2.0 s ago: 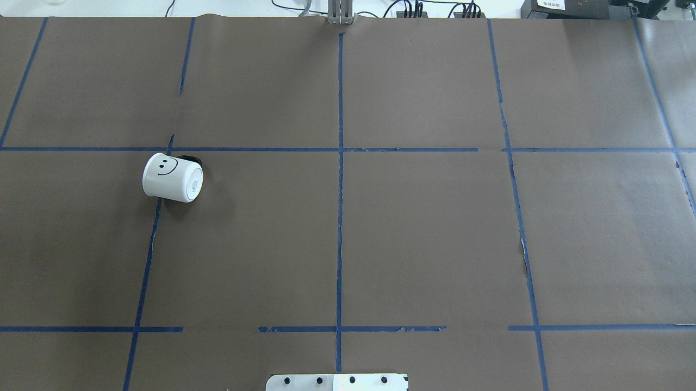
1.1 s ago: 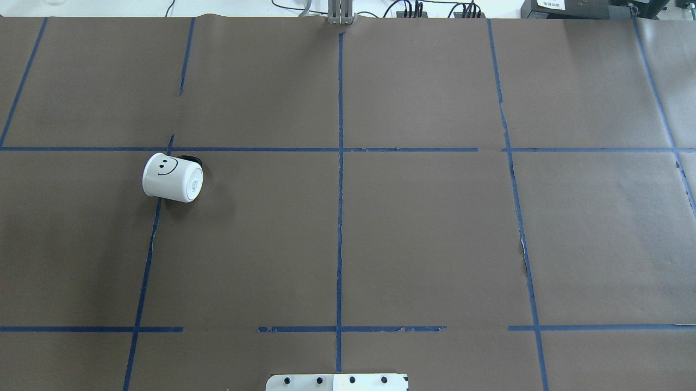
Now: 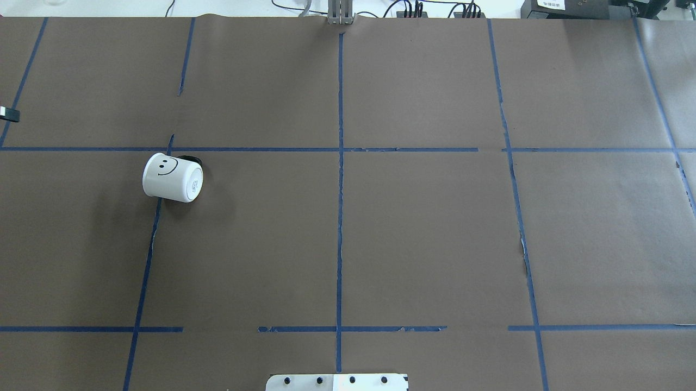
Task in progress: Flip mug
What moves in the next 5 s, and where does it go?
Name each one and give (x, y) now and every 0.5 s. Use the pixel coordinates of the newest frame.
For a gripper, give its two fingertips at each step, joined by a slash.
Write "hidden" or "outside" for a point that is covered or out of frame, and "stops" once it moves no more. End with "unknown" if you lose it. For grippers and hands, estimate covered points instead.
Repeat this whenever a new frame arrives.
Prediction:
white smiley mug: (173, 177) (173, 177) (173, 177) (173, 177) (173, 177) (173, 177) (173, 177) (176, 177) (180, 177) (184, 177) (202, 172)
robot's left gripper: outside/(14, 118) (36, 145)/(60, 139) (84, 153)/(103, 143) (132, 160)/(148, 146) (149, 166)/(166, 154) (156, 169)/(173, 157) (163, 169)/(177, 160) (170, 167)/(178, 162) (178, 168)/(184, 164) (189, 167)/(191, 167) (203, 163)/(204, 162)

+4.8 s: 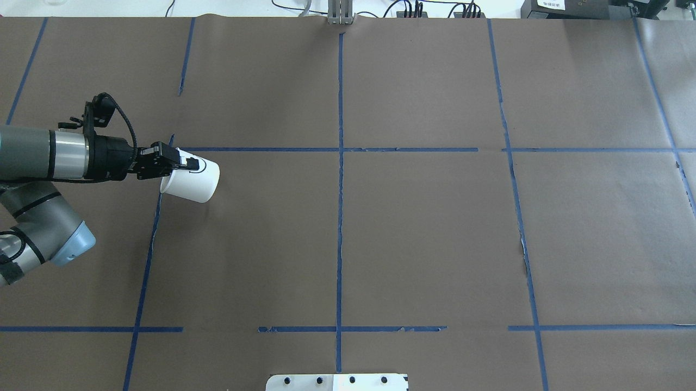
white smiley mug: (190, 176) (222, 165) (256, 153) (295, 152) (328, 170) (338, 189) (335, 196) (336, 204) (340, 210) stops
robot's left gripper: (197, 166)/(198, 165) (224, 151)/(225, 150) (268, 137)/(270, 136) (316, 132)/(319, 131) (354, 161)/(357, 161) (356, 183)/(359, 183) (354, 192)/(356, 192) (355, 198)/(358, 198) (346, 202)/(369, 200) (341, 195)/(384, 193) (302, 166)/(349, 168)

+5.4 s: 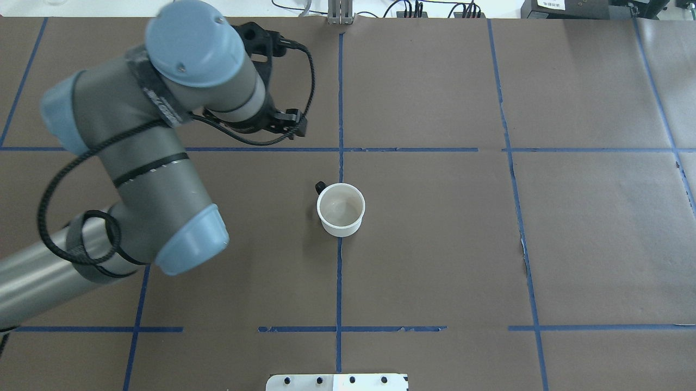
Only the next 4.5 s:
robot's left gripper: (244, 128)/(292, 136) (138, 79)/(186, 97) (3, 64)/(47, 89) outside outside outside outside outside stops

